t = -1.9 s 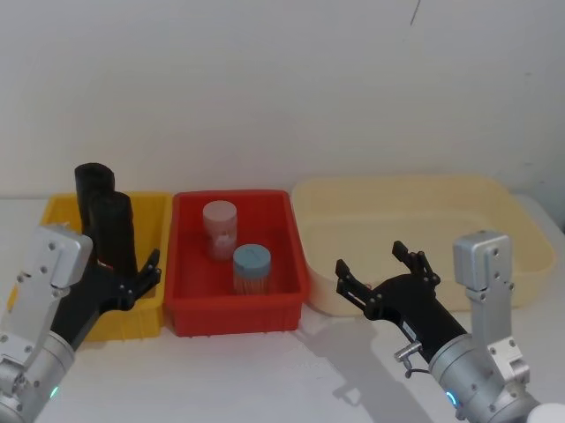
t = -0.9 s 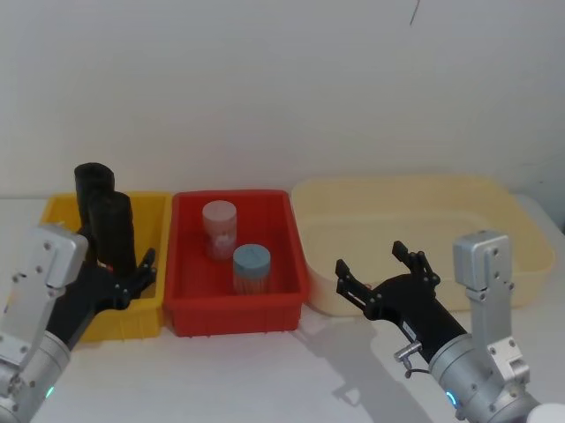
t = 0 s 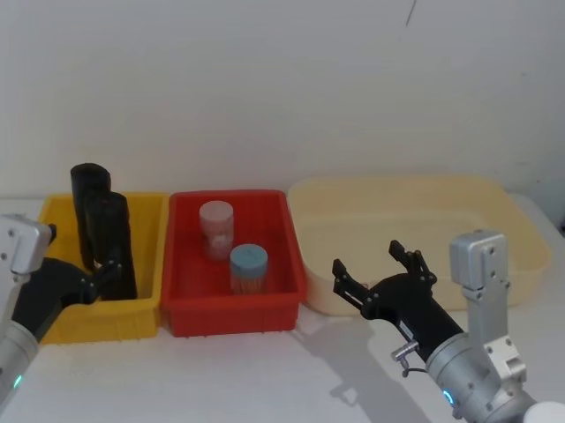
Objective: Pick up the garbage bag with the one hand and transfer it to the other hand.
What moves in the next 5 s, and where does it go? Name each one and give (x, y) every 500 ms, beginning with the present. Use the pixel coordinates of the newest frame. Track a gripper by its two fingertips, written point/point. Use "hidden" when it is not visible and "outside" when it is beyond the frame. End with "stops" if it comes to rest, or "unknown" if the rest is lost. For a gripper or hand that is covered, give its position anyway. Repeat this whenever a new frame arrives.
black garbage bag roll: (112, 247) (112, 247) (112, 247) (113, 246) (120, 214) (152, 185) (202, 173) (258, 196) (285, 207) (296, 211) (298, 212)
left gripper: (52, 226)/(117, 251) (66, 221)/(127, 242) (77, 217)/(135, 234) (91, 219)/(128, 234) (101, 189)/(134, 204) (134, 160)/(164, 179) (185, 146)/(210, 170) (242, 168)/(264, 194) (268, 177)/(289, 203) (278, 180)/(298, 206) (280, 181)/(301, 208)
right gripper: (337, 263)/(394, 244) (336, 263)/(393, 244) (336, 263)/(393, 244) (336, 263)/(393, 244) (336, 263)/(393, 244) (336, 263)/(393, 244) (336, 263)/(393, 244) (337, 263)/(394, 244) (340, 263)/(396, 245) (329, 262)/(386, 243) (310, 269)/(367, 244)

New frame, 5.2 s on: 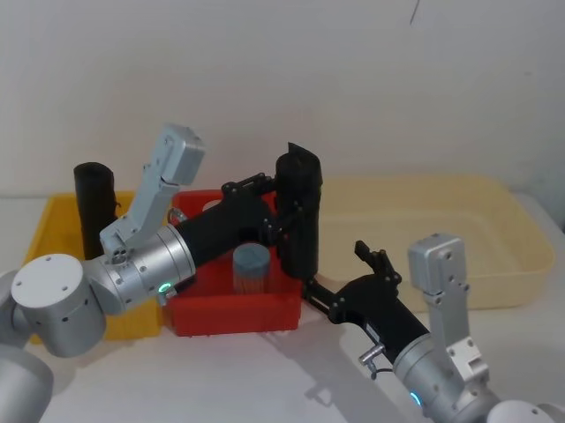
black garbage bag roll: (298, 212) (297, 212) (295, 212) (295, 212) (295, 212) (295, 212) (293, 211) (291, 208) (295, 211) (312, 208) (350, 196)
left gripper: (281, 182)/(301, 208) (279, 182)/(300, 208) (278, 182)/(299, 209) (277, 182)/(298, 209) (277, 182)/(298, 209) (277, 181)/(298, 209) (276, 179)/(299, 209) (273, 177)/(301, 209) (274, 172)/(310, 208) (275, 169)/(316, 207) (277, 169)/(318, 206)
right gripper: (302, 274)/(359, 245) (290, 270)/(346, 242) (278, 265)/(332, 238) (271, 260)/(325, 234) (269, 255)/(323, 230) (270, 252)/(314, 230) (274, 250)/(305, 233) (273, 247)/(304, 228) (277, 247)/(307, 229) (294, 240)/(324, 224) (330, 222)/(361, 211)

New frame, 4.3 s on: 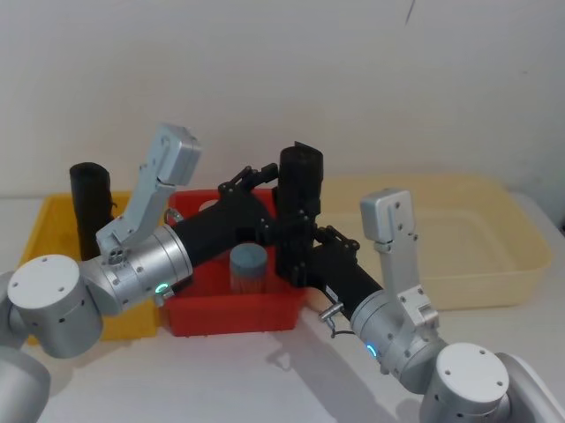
black garbage bag roll: (298, 212) (335, 201) (372, 189) (387, 197) (369, 232) (356, 242) (360, 240) (367, 237) (373, 237) stops
left gripper: (275, 169)/(315, 207) (276, 169)/(318, 206) (278, 169)/(320, 206) (275, 169)/(318, 205) (266, 168)/(310, 203) (219, 167)/(269, 199) (148, 169)/(206, 195) (65, 172)/(135, 191) (31, 175)/(103, 210) (21, 175)/(96, 217) (17, 176)/(93, 216)
right gripper: (279, 247)/(309, 230) (315, 229)/(346, 216) (352, 211)/(383, 202) (383, 195)/(422, 191) (407, 184)/(465, 184) (392, 177)/(451, 175) (346, 192)/(404, 182) (292, 225)/(346, 205) (234, 274)/(286, 245) (219, 284)/(268, 254) (221, 269)/(271, 243)

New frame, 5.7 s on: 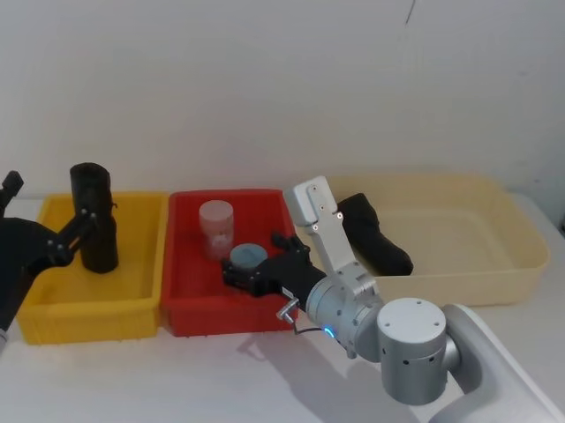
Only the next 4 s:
toothpick jar with blue lid: (250, 270) (250, 270) (251, 269) (253, 267) (263, 229) (314, 181) (336, 209) (331, 239) (322, 251)
right gripper: (225, 263)/(275, 237) (230, 266)/(279, 242) (232, 267)/(274, 247) (237, 264)/(269, 250) (247, 218)/(282, 206) (299, 167)/(335, 159) (319, 190)/(358, 180) (323, 205)/(370, 193) (324, 207)/(377, 195)

